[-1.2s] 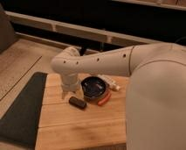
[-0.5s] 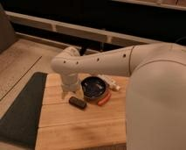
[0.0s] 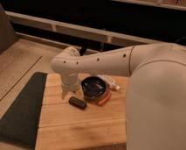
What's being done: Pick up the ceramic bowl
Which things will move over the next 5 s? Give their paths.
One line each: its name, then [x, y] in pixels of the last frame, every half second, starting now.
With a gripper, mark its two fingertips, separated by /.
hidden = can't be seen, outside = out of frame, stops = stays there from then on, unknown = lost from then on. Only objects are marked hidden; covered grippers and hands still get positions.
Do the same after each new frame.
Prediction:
dark ceramic bowl: [93, 88] [93, 88] [93, 88] [93, 88] [93, 88] [93, 88] [93, 88] [93, 88] [93, 88] [94, 88] [95, 84]
robot's right gripper: [64, 99]/[82, 97] [64, 99]/[82, 97] [65, 95]/[83, 93] [78, 74]/[94, 71] [81, 75]/[97, 74] [84, 75]/[99, 75] [86, 75]/[100, 75] [80, 81]/[94, 80] [78, 85]/[92, 83] [79, 88]/[89, 86] [82, 85]/[85, 84]

